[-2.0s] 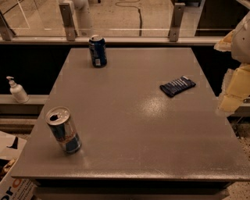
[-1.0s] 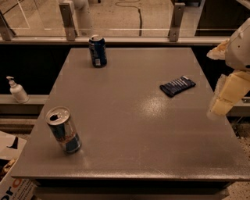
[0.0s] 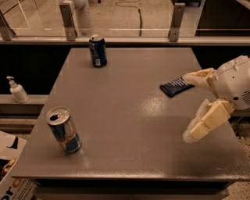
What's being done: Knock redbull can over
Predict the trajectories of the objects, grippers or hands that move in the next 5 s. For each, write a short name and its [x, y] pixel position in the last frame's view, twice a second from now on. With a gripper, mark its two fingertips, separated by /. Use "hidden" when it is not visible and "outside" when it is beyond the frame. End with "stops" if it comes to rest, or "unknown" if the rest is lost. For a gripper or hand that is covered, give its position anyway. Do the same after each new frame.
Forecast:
robot gripper: [183, 77]/[186, 140] [165, 81]/[167, 145] [162, 82]/[164, 147] [157, 86]/[157, 150] [144, 87]/[137, 152] [129, 87]/[115, 154] [110, 87]/[93, 158] [106, 90]/[89, 162] [98, 96]/[80, 169] [86, 104]/[66, 179] [72, 108]/[48, 185]

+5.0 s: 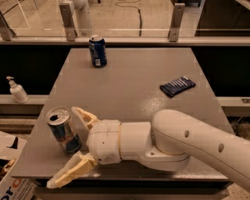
blue and silver Red Bull can: [64, 130] [56, 133] [55, 132] [63, 126] [80, 114] [94, 107] [109, 100] [113, 105] [116, 114] [119, 121] [122, 123]
robot gripper: [72, 108]/[48, 185] [50, 115]/[32, 165] [46, 118]/[36, 150] [55, 115]/[47, 140] [73, 104]/[65, 127] [86, 97]/[82, 120] [100, 91]/[98, 113] [103, 96]/[105, 119] [105, 104]/[109, 128] [108, 111]/[113, 134] [112, 114]/[118, 137]

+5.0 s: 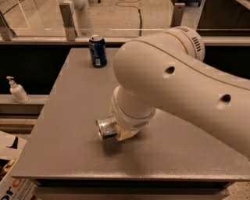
blue and silver Red Bull can: [122, 123] [124, 123] [125, 124] [123, 129] [121, 133] [120, 134] [119, 135] stops
robot gripper: [112, 114]/[118, 137] [114, 115]/[122, 137] [114, 117]/[124, 139] [112, 122]/[124, 143] [111, 127]/[123, 148] [110, 128]/[122, 149] [109, 127]/[123, 150] [98, 111]/[134, 163] [96, 108]/[137, 166] [102, 100]/[134, 165] [110, 98]/[132, 168]

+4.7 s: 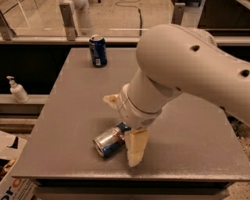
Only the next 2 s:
robot gripper: [104, 98]/[133, 165] [112, 98]/[131, 169] [122, 97]/[131, 168] [133, 97]/[131, 164] [144, 97]/[131, 161]

